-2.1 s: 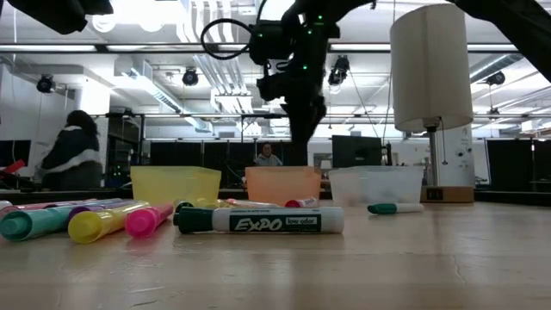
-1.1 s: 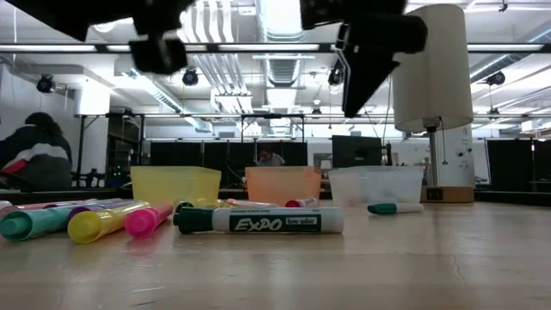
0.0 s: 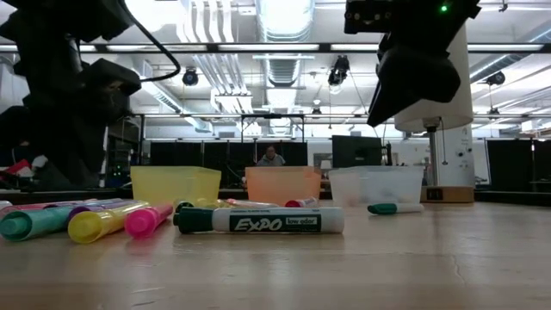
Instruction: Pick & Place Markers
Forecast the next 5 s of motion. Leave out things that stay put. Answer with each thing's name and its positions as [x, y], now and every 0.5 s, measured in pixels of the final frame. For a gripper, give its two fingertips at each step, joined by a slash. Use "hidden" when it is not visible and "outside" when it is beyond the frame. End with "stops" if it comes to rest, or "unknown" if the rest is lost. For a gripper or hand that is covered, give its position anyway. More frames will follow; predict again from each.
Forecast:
red-pink marker: [33, 210] [28, 210] [23, 210] [32, 204] [75, 179] [166, 112] [227, 94] [261, 124] hidden hidden hidden
robot's left gripper: [75, 174]/[91, 165] [68, 201]/[84, 194] [58, 221]/[72, 217] [70, 217]/[73, 216] [116, 167]/[119, 165] [197, 97]/[199, 94] [241, 81]/[243, 78] [270, 111]/[272, 108] [290, 145]/[293, 144] [286, 152]/[293, 148] [263, 143]/[273, 138]
robot's right gripper: [372, 124]/[373, 114] [367, 121]/[368, 111] [367, 120]/[368, 110] [367, 120]/[367, 110] [365, 118]/[366, 108] [358, 109]/[360, 99] [352, 101]/[354, 91] stops

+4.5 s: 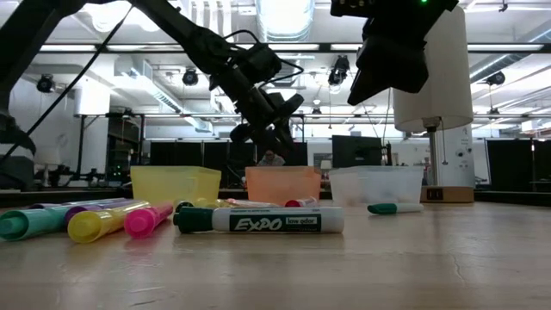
lavender marker: [62, 208] [62, 208] [62, 208] [62, 208] [62, 208] [62, 208] [56, 208] [50, 208] [75, 187] [167, 122] [220, 94]
robot's left gripper: [286, 152]/[293, 148] [263, 143]/[273, 138] [232, 115]/[243, 108] [174, 131]/[185, 124] [115, 165]/[128, 161] [111, 186]/[126, 181] [102, 208]/[118, 205] [103, 210]/[110, 208] [128, 188]/[134, 186] [216, 108]/[220, 104] [246, 87]/[250, 83]

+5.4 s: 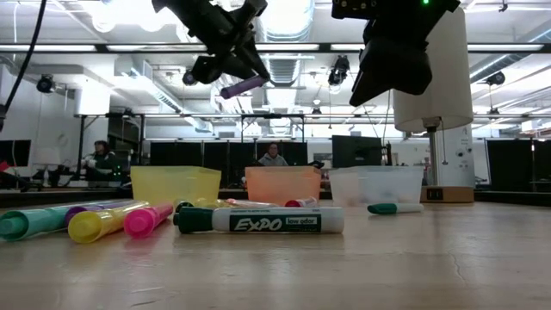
lavender marker: [244, 86] [263, 88] [281, 127] [284, 158] hidden hidden hidden hidden hidden hidden hidden
robot's left gripper: [262, 78]/[266, 73] [269, 75]/[272, 71] [289, 117]/[292, 113] [298, 160]/[302, 158] [295, 172]/[299, 170] [292, 175]/[296, 173] [289, 176]/[299, 171] [291, 174]/[301, 168] [257, 160]/[268, 156] [235, 155]/[246, 152] [186, 144]/[195, 144]

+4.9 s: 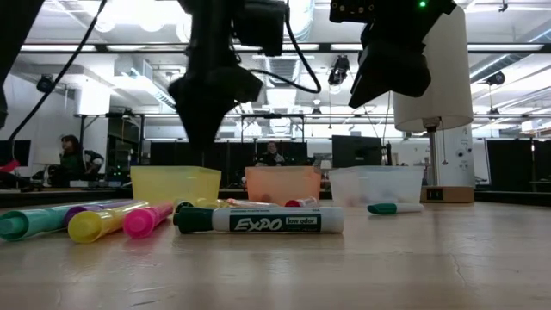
teal highlighter: [43, 220] [43, 220] [43, 220] [41, 220] [33, 220] [28, 215] [36, 187] [104, 128] [192, 96] [240, 78] [263, 83]
robot's left gripper: [196, 148]/[204, 148] [119, 130]/[130, 132] [88, 159]/[107, 151] [77, 188]/[97, 183] [64, 213]/[84, 212] [63, 217]/[69, 217] [64, 185]/[69, 185] [153, 116]/[158, 113] [230, 86]/[234, 82] [261, 67]/[264, 63] [269, 68]/[272, 64]

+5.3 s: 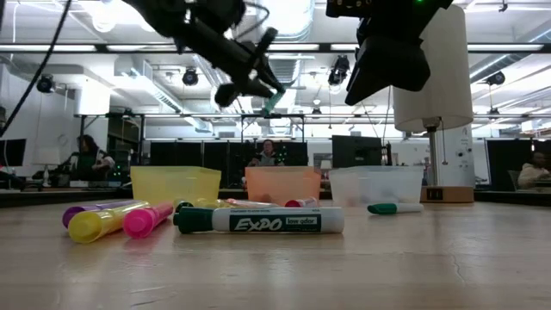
purple highlighter: [96, 212] [96, 212] [96, 212] [96, 212] [96, 212] [96, 212] [96, 212] [96, 212] [96, 212] [87, 214] [65, 213]
robot's left gripper: [279, 94]/[282, 90] [291, 148]/[294, 146] [295, 173]/[299, 170] [289, 174]/[300, 167] [285, 151]/[296, 143] [256, 119]/[268, 109] [202, 118]/[215, 102] [131, 167]/[148, 156] [120, 198]/[140, 187] [109, 229]/[126, 222] [119, 222]/[123, 220]

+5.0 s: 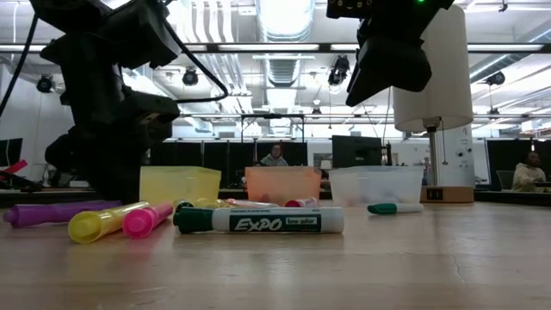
purple highlighter: [65, 213] [140, 151] [214, 90] [245, 76] [270, 97] [279, 147] hidden hidden hidden hidden hidden
robot's left gripper: [119, 222]/[123, 220] [163, 153]/[167, 151] [237, 80]/[241, 77] [258, 61]/[261, 58] [278, 78]/[281, 76] [288, 144]/[291, 142] [288, 161]/[291, 159] [287, 161]/[291, 160] [283, 164]/[295, 158] [276, 152]/[288, 146] [256, 117]/[268, 108]

